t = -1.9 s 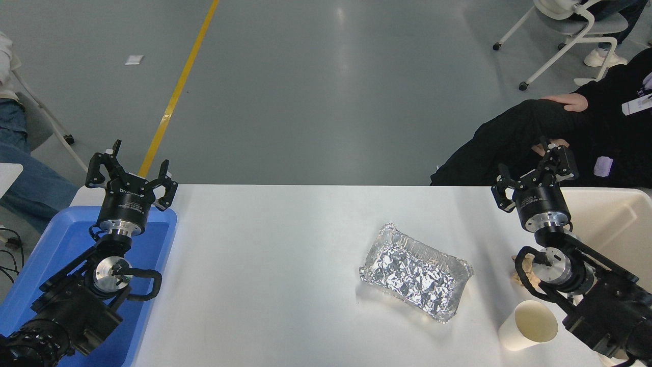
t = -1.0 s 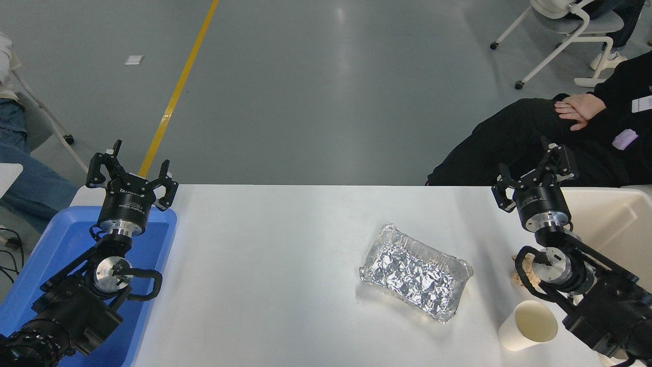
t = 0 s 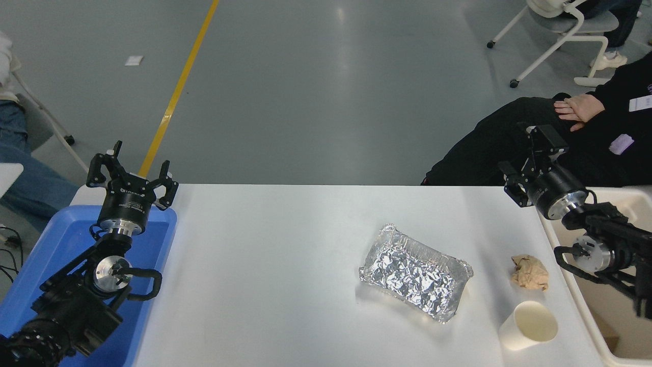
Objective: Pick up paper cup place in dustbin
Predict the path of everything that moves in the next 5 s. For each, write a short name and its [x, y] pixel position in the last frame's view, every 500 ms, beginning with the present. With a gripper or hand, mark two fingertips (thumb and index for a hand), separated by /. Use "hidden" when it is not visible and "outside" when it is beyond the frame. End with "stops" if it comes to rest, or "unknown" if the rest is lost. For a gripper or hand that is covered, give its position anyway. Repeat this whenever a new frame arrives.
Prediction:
left hand of person in black: [570, 131]/[559, 118] [572, 135]/[559, 118] [572, 133]/[559, 116] outside [572, 127]/[559, 117] [572, 129]/[559, 118] [571, 129]/[559, 118] [570, 128]/[559, 118] [570, 128]/[559, 118] [570, 127]/[559, 117] [569, 58]/[555, 40]
right hand of person in black: [565, 101]/[554, 104] [565, 102]/[554, 105] outside outside outside outside outside [627, 185]/[615, 187] [627, 165]/[615, 173] [566, 155]/[563, 163] [546, 161]/[544, 169]
left hand of person in white: outside outside outside outside outside outside outside outside [26, 153]/[30, 161] [102, 118]/[106, 126] [169, 78]/[173, 88]
right hand of person in white: outside outside outside outside outside outside outside [0, 117]/[7, 125] [31, 130]/[45, 140] [98, 115]/[110, 124] [152, 77]/[162, 81]
robot's right gripper: [514, 129]/[500, 165] [503, 133]/[518, 166] [502, 146]/[541, 166] [525, 132]/[581, 135] [539, 151]/[602, 154] [548, 240]/[606, 254] [541, 319]/[597, 341] [526, 328]/[577, 350] [527, 320]/[566, 338] [545, 337]/[545, 337] [542, 335]/[542, 335]

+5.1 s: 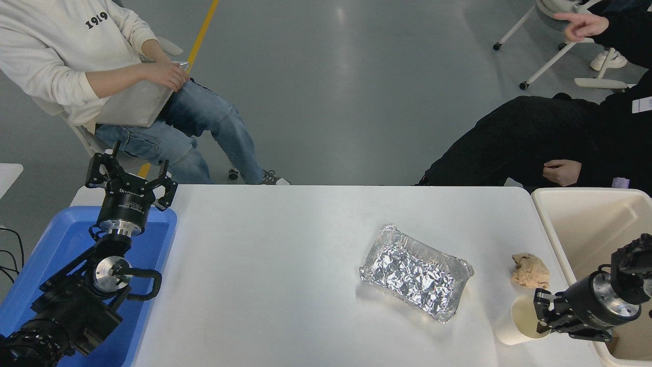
white paper cup: [523, 320] [521, 278] [532, 174] [563, 125] [622, 128] [645, 212] hidden [646, 252] [645, 263] [591, 302] [576, 284]
left hand of person in black: [568, 37]/[554, 15] [574, 46]/[567, 13] [556, 129]/[551, 117] outside [556, 119]/[551, 136] stops
right hand of person in black: [545, 164]/[543, 171] [544, 163]/[543, 170] outside outside outside [577, 110]/[568, 115] [576, 109]/[568, 114] [576, 109]/[567, 114] [576, 109]/[567, 114] [580, 114]/[573, 119] [579, 114]/[572, 119]
left hand of person in white: [183, 68]/[187, 80] [210, 97]/[212, 106] [255, 97]/[258, 105] [273, 95]/[275, 104] [282, 98]/[285, 106] [320, 99]/[323, 107] [370, 91]/[373, 104] [429, 118]/[431, 131] [536, 147]/[535, 160] [620, 181]/[627, 187] [615, 183]/[623, 190]
right hand of person in white: [163, 66]/[173, 69] [197, 53]/[205, 54] [214, 8]/[221, 8] [239, 22]/[248, 25] [258, 57]/[266, 59] [291, 61]/[298, 63] [367, 76]/[377, 84] [402, 92]/[414, 99] [442, 74]/[452, 77] outside outside
robot's right gripper: [541, 332]/[541, 332] [542, 283]/[542, 283] [552, 189]/[552, 189] [579, 134]/[579, 134] outside outside outside outside outside outside [650, 236]/outside

